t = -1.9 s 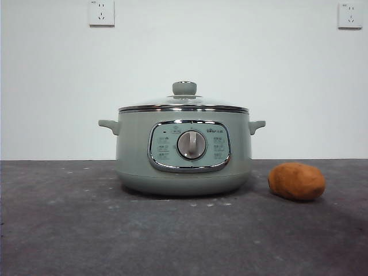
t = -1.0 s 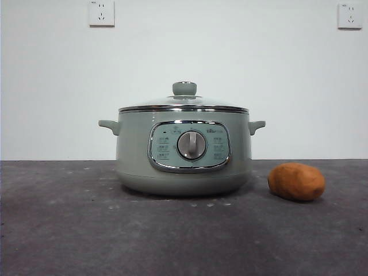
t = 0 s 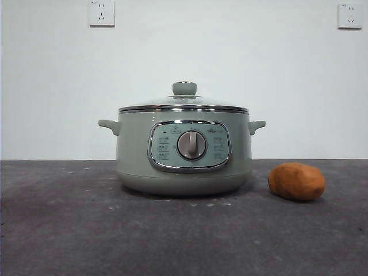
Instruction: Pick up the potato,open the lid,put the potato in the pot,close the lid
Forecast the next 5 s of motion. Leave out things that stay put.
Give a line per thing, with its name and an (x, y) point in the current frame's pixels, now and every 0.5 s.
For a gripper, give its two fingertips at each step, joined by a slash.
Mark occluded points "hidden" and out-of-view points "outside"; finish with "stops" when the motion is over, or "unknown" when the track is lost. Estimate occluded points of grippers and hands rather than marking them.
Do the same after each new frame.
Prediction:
orange-brown potato: (297, 182) (297, 182) (297, 182) (297, 182) (299, 179) (323, 77) hidden hidden hidden hidden (352, 1)
glass pot lid with green knob: (184, 101) (184, 101) (184, 101) (184, 101) (184, 101) (184, 101) (184, 101) (184, 101) (184, 101) (184, 100) (174, 73)
left gripper: outside outside outside outside outside (56, 10)/(86, 0) (125, 39)/(158, 24) (169, 90)/(203, 79) (170, 96)/(204, 92) (174, 92)/(198, 90) (173, 71)/(198, 70)
right gripper: outside outside (308, 43)/(357, 72) (284, 142)/(332, 151) (281, 177)/(320, 176) (305, 73)/(339, 72) outside outside outside outside outside

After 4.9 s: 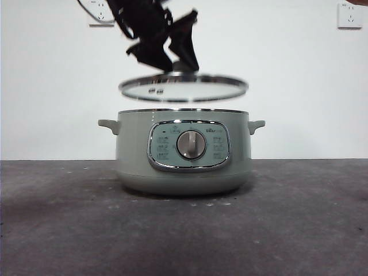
orange-brown potato: (361, 0) (288, 17) (199, 80) hidden hidden hidden hidden hidden hidden hidden hidden
glass pot lid with green knob: (183, 85) (114, 5) (63, 2) hidden hidden hidden (149, 41) (172, 82) (179, 96) (185, 100) (185, 101)
left gripper: (173, 71)/(198, 70) outside outside outside outside outside (138, 22)/(165, 19) (163, 70)/(187, 67) (170, 86)/(194, 84) (176, 92)/(200, 90) (176, 94)/(200, 91)
right gripper: outside (274, 12)/(309, 16) (187, 76)/(215, 81) (167, 129)/(196, 131) (164, 117)/(201, 119) outside outside outside outside outside outside

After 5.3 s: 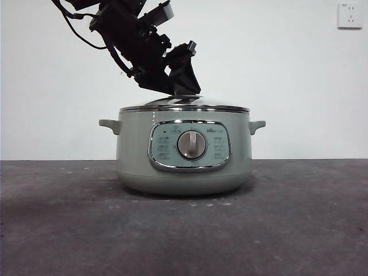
left gripper: (176, 95)/(200, 93) (175, 95)/(201, 93) (170, 83)/(199, 78) (163, 64)/(193, 55) outside outside outside outside outside outside outside

